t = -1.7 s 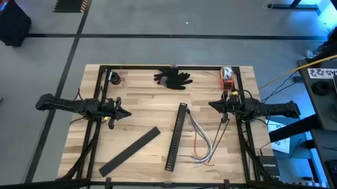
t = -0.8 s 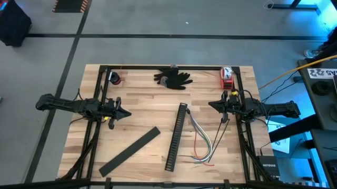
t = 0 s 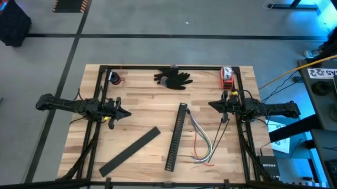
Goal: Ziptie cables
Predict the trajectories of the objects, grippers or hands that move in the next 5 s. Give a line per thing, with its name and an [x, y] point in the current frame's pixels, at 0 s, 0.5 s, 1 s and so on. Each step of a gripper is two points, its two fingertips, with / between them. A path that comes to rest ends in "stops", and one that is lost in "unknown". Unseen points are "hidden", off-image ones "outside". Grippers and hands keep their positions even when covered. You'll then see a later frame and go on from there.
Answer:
robot's left gripper: [132, 115]/[132, 115] [132, 115]/[132, 115] [132, 115]/[132, 115] [128, 103]/[128, 103] [127, 95]/[127, 96] [129, 99]/[129, 99] [131, 106]/[131, 106] [131, 106]/[131, 107] [131, 107]/[131, 107] [136, 111]/[136, 111] [154, 117]/[154, 117]
robot's right gripper: [208, 103]/[208, 103] [208, 103]/[208, 103] [208, 103]/[208, 103] [217, 87]/[217, 87] [207, 86]/[207, 86] [183, 116]/[183, 116] [185, 118]/[185, 118] [179, 119]/[179, 119] [180, 116]/[182, 111] [191, 128]/[192, 123] [189, 128]/[191, 123]

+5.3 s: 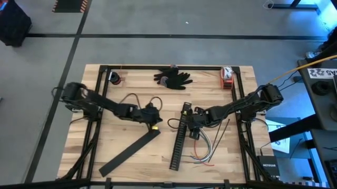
black slotted cable duct: [181, 136] [179, 136] [176, 135] [174, 135] [172, 135] [170, 135] [168, 132] [164, 122] [160, 113] [161, 107] [162, 101]
robot's left gripper: [163, 121]/[163, 121] [176, 128]/[176, 128] [179, 127]/[179, 127] [174, 123]/[174, 123] [158, 121]/[158, 122] [151, 129]/[151, 129] [151, 129]/[151, 129] [152, 129]/[152, 129] [142, 121]/[142, 121] [138, 119]/[138, 119] [138, 119]/[138, 119]
robot's right gripper: [189, 128]/[190, 123] [188, 129]/[189, 124] [181, 129]/[182, 124] [184, 120]/[185, 114] [173, 124]/[173, 118] [175, 129]/[172, 124] [174, 127]/[173, 125] [173, 123]/[173, 123] [169, 105]/[169, 105] [168, 104]/[168, 104] [169, 100]/[170, 96]

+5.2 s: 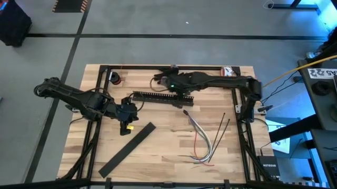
black zip tie: [216, 135] [216, 135] [216, 135] [216, 135] [216, 134] [212, 129] [209, 123] [201, 117] [187, 110] [179, 101] [176, 99]
black zip tie: [219, 141] [219, 141] [219, 141] [219, 141] [218, 140] [214, 138] [211, 136] stops
robot's left gripper: [138, 119]/[138, 119] [139, 116]/[139, 117] [140, 114]/[140, 114] [140, 114]/[140, 114] [140, 114]/[140, 114] [140, 114]/[140, 114] [141, 113]/[141, 113] [150, 109]/[150, 110] [168, 99]/[169, 102] [169, 87]/[171, 89] [174, 80]/[175, 83]
robot's right gripper: [177, 97]/[179, 91] [204, 111]/[209, 108] [223, 131]/[228, 129] [221, 128]/[227, 127] [220, 128]/[222, 128] [219, 127]/[219, 127] [208, 122]/[208, 122] [193, 103]/[193, 103] [175, 100]/[175, 100] [177, 90]/[177, 90] [176, 90]/[176, 90]

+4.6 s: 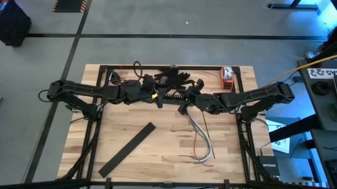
black zip tie: [179, 100] [176, 98] [173, 97] [170, 101] [169, 112] [170, 118] [167, 108] [168, 101] [169, 96] [169, 98] [170, 99]
robot's left gripper: [170, 85]/[172, 87] [174, 80]/[175, 82] [174, 81]/[174, 81] [172, 92]/[172, 92] [169, 107]/[169, 107] [167, 111]/[167, 111] [164, 98]/[163, 101] [154, 100]/[154, 104] [168, 107]/[167, 109] [174, 111]/[173, 112] [177, 110]/[177, 111]
robot's right gripper: [177, 90]/[177, 90] [175, 90]/[175, 90] [175, 89]/[175, 89] [183, 97]/[184, 92] [169, 118]/[166, 113] [170, 121]/[168, 119] [167, 112]/[166, 112] [169, 80]/[169, 80] [165, 89]/[165, 89] stops

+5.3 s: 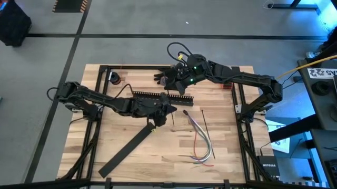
black zip tie: [169, 97] [170, 95] [171, 100] [173, 104] [174, 103] [171, 102] [171, 101] [166, 95] [160, 87] [159, 85] [162, 84]
robot's left gripper: [176, 108]/[176, 109] [169, 105]/[169, 107] [172, 108]/[169, 111] [174, 111]/[172, 113] [175, 110]/[173, 112] [178, 109]/[176, 111] [178, 111]/[178, 112] [172, 106]/[172, 106] [159, 94]/[159, 95] stops
robot's right gripper: [165, 88]/[165, 88] [166, 88]/[166, 88] [166, 89]/[166, 89] [167, 91]/[167, 91] [167, 93]/[167, 93] [166, 94]/[166, 94] [165, 93]/[165, 93] [161, 89]/[161, 89] [156, 72]/[156, 72] [157, 73]/[157, 73] [160, 80]/[160, 80]

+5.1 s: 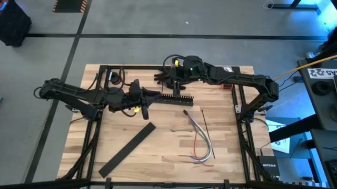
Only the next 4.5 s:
black zip tie: [162, 84] [164, 85] [166, 86] [169, 88] [165, 89] [164, 91] [161, 85] [160, 82] [159, 80] [159, 79]
robot's left gripper: [160, 94]/[161, 96] [159, 95]/[159, 96] [161, 95]/[162, 101] [164, 101]/[163, 105] [168, 102]/[167, 105] [168, 109]/[168, 110] [167, 101]/[167, 101] [162, 87]/[162, 87] stops
robot's right gripper: [160, 80]/[160, 80] [159, 79]/[159, 79] [164, 72]/[164, 72] [165, 75]/[165, 75] [159, 77]/[159, 77] [159, 77]/[159, 77] [158, 74]/[158, 74] [155, 73]/[155, 73] [155, 72]/[155, 72] [155, 70]/[155, 70]

